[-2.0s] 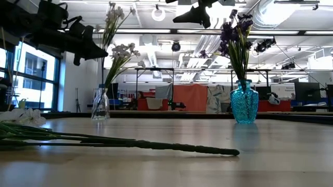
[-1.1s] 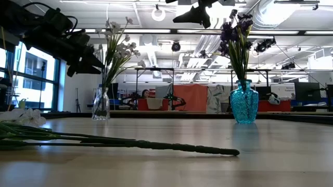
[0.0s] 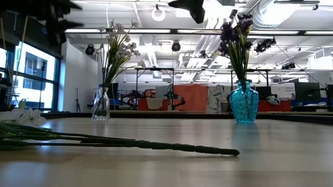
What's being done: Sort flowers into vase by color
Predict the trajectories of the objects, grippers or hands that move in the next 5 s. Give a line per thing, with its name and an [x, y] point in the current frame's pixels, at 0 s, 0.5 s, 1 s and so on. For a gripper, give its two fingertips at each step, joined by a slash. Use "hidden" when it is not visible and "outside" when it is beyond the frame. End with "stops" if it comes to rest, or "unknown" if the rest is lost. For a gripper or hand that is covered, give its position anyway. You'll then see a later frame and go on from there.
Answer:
white flower bunch: [68, 136] [68, 136] [68, 136] [68, 136] [68, 136] [68, 135] [75, 127] [147, 48] hidden [155, 4] [151, 7]
robot's left gripper: [83, 28]/[83, 15] outside outside outside outside outside outside outside [126, 23]/[123, 12] outside outside
robot's right gripper: outside/[169, 5] outside outside outside outside/[64, 107] [45, 164]/[83, 147] [128, 136]/[129, 135] [238, 82]/[238, 82] outside outside outside

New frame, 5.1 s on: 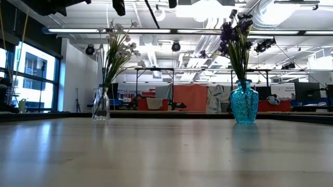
white flower bunch: [150, 8] [151, 8] [117, 13] [100, 24] [97, 29] [97, 29] [101, 41] [104, 45] [98, 43] [101, 49] [105, 50]
robot's left gripper: outside outside outside [106, 34]/[106, 34] [102, 40]/[102, 40] [99, 43]/[99, 43] [104, 55]/[104, 55] [99, 62]/[104, 60] [89, 56]/[96, 54] [85, 38]/[90, 35] [95, 46]/[95, 46]
robot's right gripper: outside outside outside outside outside/[179, 3] stops

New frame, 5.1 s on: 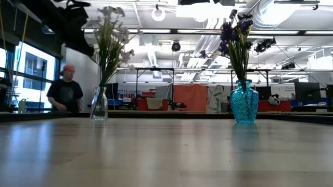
robot's left gripper: [92, 54]/[92, 54] [88, 44]/[89, 43] [74, 42]/[77, 34] [96, 29]/[95, 28] [94, 37]/[94, 37] [93, 48]/[93, 48] [92, 55]/[92, 55] stops
robot's right gripper: outside/[180, 4] outside/[180, 3] outside outside outside outside outside [248, 21]/[248, 21] [276, 21]/[276, 21] [281, 29]/[281, 29] [280, 54]/[280, 54]

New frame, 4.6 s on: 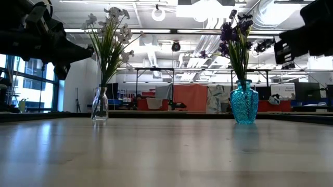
robot's right gripper: [281, 33]/[281, 33] [280, 54]/[280, 54] stops

